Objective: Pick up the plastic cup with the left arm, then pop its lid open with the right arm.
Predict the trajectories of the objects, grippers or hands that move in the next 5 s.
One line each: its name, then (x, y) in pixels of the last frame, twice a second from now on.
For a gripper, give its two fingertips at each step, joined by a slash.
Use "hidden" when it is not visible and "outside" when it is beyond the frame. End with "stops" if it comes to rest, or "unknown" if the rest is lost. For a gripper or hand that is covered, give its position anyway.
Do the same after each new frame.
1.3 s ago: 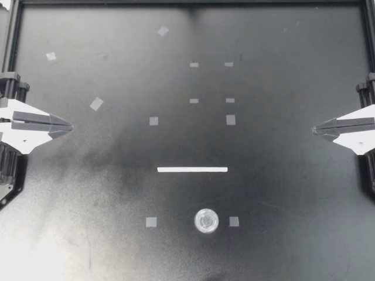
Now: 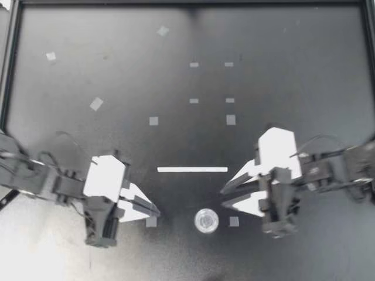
clear plastic cup: (206, 221) (206, 221) (206, 221) (206, 221) (206, 221) (206, 221) (208, 221) (205, 221) (199, 213) (184, 181) (185, 181)
clear plastic lid: (206, 221) (206, 221) (206, 221) (206, 221) (206, 221) (206, 221) (216, 222) (213, 222) (205, 213) (187, 180) (188, 181)
robot's left gripper: (156, 211)/(155, 216) (175, 207)/(170, 236) (187, 211)/(182, 241) (194, 207)/(190, 237) (198, 206)/(194, 236) (203, 207)/(199, 237) (204, 208)/(200, 237) (205, 209)/(202, 236) (195, 213)/(192, 226) (172, 170)/(171, 186) (180, 177)/(178, 193)
robot's right gripper: (225, 209)/(223, 187) (215, 227)/(214, 205) (219, 228)/(217, 206) (218, 234)/(216, 212) (218, 232)/(217, 214) (216, 233)/(215, 215) (220, 231)/(220, 214) (218, 231)/(218, 214) (233, 227)/(234, 209) (237, 208)/(225, 191) (214, 192)/(205, 179)

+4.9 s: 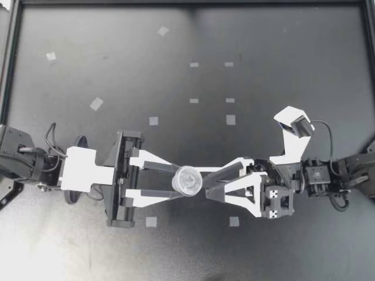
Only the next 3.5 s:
clear plastic cup: (186, 181) (182, 183) (182, 184) (182, 186) (182, 186) (183, 187) (186, 188) (187, 189)
clear plastic lid: (189, 180) (182, 181) (207, 224) (232, 266) (237, 275) stops
robot's left gripper: (180, 176)/(178, 192) (180, 177)/(179, 193) (180, 182)/(178, 198) (179, 183)/(177, 198) (179, 182)/(177, 198) (180, 184)/(178, 199) stops
robot's right gripper: (215, 194)/(206, 180) (219, 193)/(204, 178) (244, 176)/(220, 150) (233, 192)/(219, 154) stops

